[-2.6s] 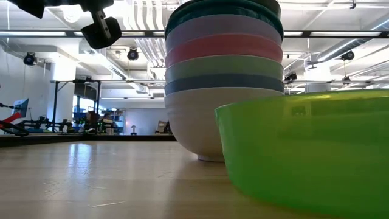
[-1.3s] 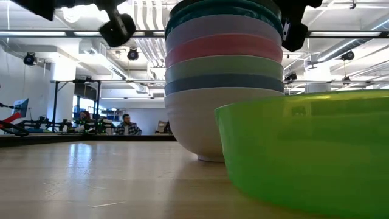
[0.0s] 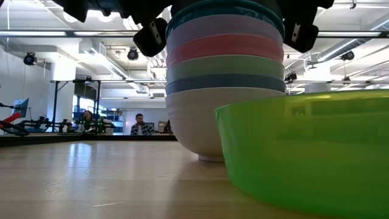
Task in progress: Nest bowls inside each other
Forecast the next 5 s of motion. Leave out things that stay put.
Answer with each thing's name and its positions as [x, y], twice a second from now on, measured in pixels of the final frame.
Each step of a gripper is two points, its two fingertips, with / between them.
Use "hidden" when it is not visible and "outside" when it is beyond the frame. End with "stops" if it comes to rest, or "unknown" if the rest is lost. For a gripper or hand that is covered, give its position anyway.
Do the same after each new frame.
robot's left gripper: outside [183, 5]/[183, 5] outside outside outside outside outside outside [54, 47]/[54, 47] outside [219, 12]/[219, 12]
robot's right gripper: [265, 9]/[265, 16] [266, 3]/[265, 10] outside outside/[285, 0] [280, 11]/[280, 16] [280, 13]/[280, 17] [280, 12]/[280, 17] [280, 13]/[280, 18] [294, 16]/[293, 21] [306, 29]/[305, 33] outside/[322, 4]

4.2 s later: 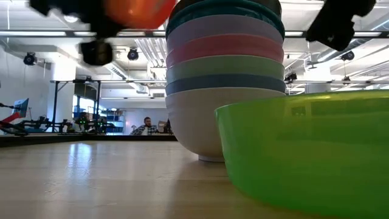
orange-red bowl: [139, 1] hidden hidden [240, 0] hidden hidden hidden hidden hidden hidden hidden
robot's left gripper: [139, 29]/[139, 29] outside [211, 25]/[211, 25] [212, 28]/[212, 28] [194, 50]/[194, 50] [196, 47]/[196, 47] [192, 50]/[201, 40] [192, 31]/[200, 20] outside outside outside
robot's right gripper: [308, 35]/[307, 39] [312, 9]/[311, 14] [326, 11]/[324, 15] [325, 27]/[324, 32] [329, 21]/[328, 27] [332, 18]/[330, 24] [332, 15]/[330, 20] [331, 11]/[329, 17] [334, 12]/[332, 18] [339, 13]/[336, 19] [339, 13]/[337, 19]

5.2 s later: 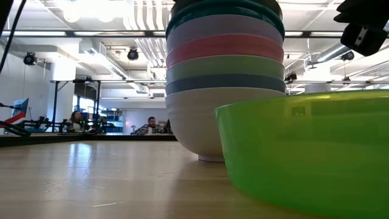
robot's right gripper: [339, 13]/[337, 19] [347, 7]/[344, 14] [346, 6]/[343, 13] [346, 4]/[343, 11] [346, 4]/[343, 11] outside outside [367, 40]/[381, 72] [368, 54]/outside [356, 101]/[378, 114] [344, 125]/[363, 138]

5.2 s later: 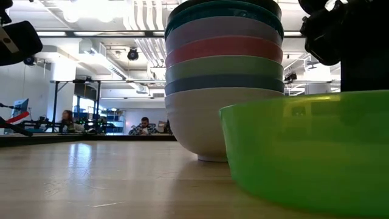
translucent green bowl: [323, 152] [331, 103] [293, 17] hidden hidden hidden hidden hidden hidden hidden hidden
robot's left gripper: outside outside outside outside outside outside outside outside outside outside [213, 4]/[213, 4]
robot's right gripper: [348, 127]/[364, 139] [357, 131]/[358, 132] [364, 45]/[364, 45] outside [236, 19]/[236, 19] [236, 39]/[236, 39] [239, 38]/[241, 41] [233, 14]/[239, 25] outside outside [265, 13]/[265, 19]

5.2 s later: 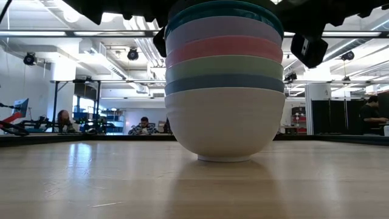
robot's left gripper: [213, 4]/[213, 4] [207, 15]/[207, 15] outside outside outside outside outside outside outside [100, 18]/[100, 18] [102, 41]/[102, 41]
robot's right gripper: [264, 21]/[264, 27] [260, 7]/[259, 14] outside/[256, 2] [258, 9]/[257, 15] [261, 16]/[261, 22] outside outside outside outside [306, 16]/[306, 16] [301, 42]/[301, 42]

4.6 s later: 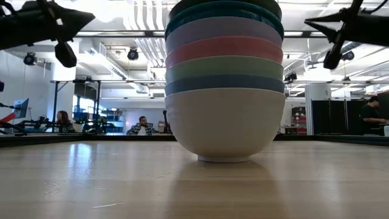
robot's left gripper: [98, 20]/[98, 20] [103, 47]/[103, 47] [103, 71]/[103, 71] [104, 80]/[104, 80] [104, 86]/[104, 86] stops
robot's right gripper: [304, 22]/[304, 22] [301, 45]/[301, 45] [299, 64]/[299, 64] stops

